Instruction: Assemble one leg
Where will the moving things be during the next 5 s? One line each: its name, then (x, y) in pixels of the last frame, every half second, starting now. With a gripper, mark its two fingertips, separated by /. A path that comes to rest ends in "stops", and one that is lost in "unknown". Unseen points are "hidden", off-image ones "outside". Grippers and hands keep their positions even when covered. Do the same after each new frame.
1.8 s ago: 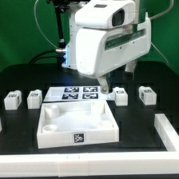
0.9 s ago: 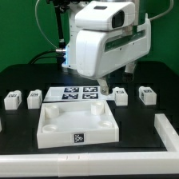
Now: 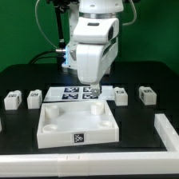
white square tabletop: (77, 124) (77, 124) (77, 124) (77, 124) (78, 124) (79, 123) (80, 122) (84, 123) (101, 130) (113, 134) (117, 135)
gripper: (97, 94)/(104, 82) (96, 95)/(100, 84) (80, 95)/(75, 84) (77, 105)/(73, 92) (76, 112)/(72, 98) (75, 109)/(73, 101) (74, 106)/(74, 104) (75, 106)/(75, 104) (97, 112)/(97, 110) (111, 117)/(111, 115) (115, 119)/(115, 115)

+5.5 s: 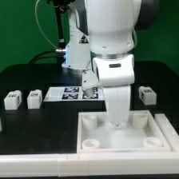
gripper: (117, 124)/(114, 110) (114, 113)/(111, 98) (111, 99)/(111, 87) (103, 99)/(118, 88) (121, 93)/(146, 89) (144, 89)/(169, 85) (142, 88)/(166, 84) (145, 90)/(167, 86) (137, 95)/(159, 91) (140, 97)/(158, 94) (144, 96)/(153, 95)

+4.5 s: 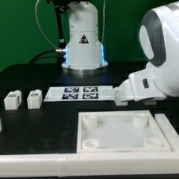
white table leg with tags: (148, 96) (148, 95) (145, 84) (145, 77) (146, 80) (132, 81) (133, 84) (144, 88) (150, 90) (150, 95) (152, 103)
gripper: (140, 97)/(158, 94) (144, 96)/(153, 95) (142, 84)/(152, 82) (141, 76)/(151, 74) (141, 79)/(152, 77) (127, 77)/(138, 75) (124, 80)/(135, 78) (134, 84)/(147, 81) (142, 86)/(155, 83) (139, 90)/(153, 87) (146, 103)/(161, 99)

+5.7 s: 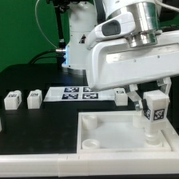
white table leg with tags: (155, 115) (156, 119) (157, 124) (157, 127) stops
gripper: (146, 109)/(160, 106) (149, 112)/(163, 109) (147, 116)/(161, 113) (148, 122)/(162, 119) (143, 119)/(171, 113) (140, 119)/(172, 112) (140, 111)/(173, 102) (143, 112)/(176, 100) (143, 112)/(177, 102) (139, 122)/(174, 111) (148, 119)/(168, 113)

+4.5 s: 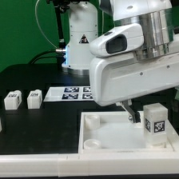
gripper: (139, 122)/(174, 111) (148, 119)/(168, 113) (149, 118)/(166, 114) (145, 116)/(161, 117) (151, 113)/(159, 118) (150, 113)/(160, 117) (148, 114)/(163, 115) (144, 113)/(166, 116) (139, 115)/(177, 112) (141, 121)/(171, 111) (144, 120)/(165, 113)

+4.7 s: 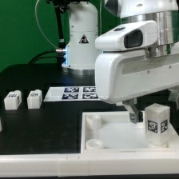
gripper: (141, 121)/(169, 111) (149, 119)/(162, 114) (147, 118)/(164, 115) (149, 116)/(165, 117) (152, 114)/(163, 118) (142, 114)/(173, 119) (137, 119)/(175, 116) (142, 121)/(175, 115) (151, 119)/(166, 116) (148, 118)/(165, 118) (150, 117)/(163, 120)

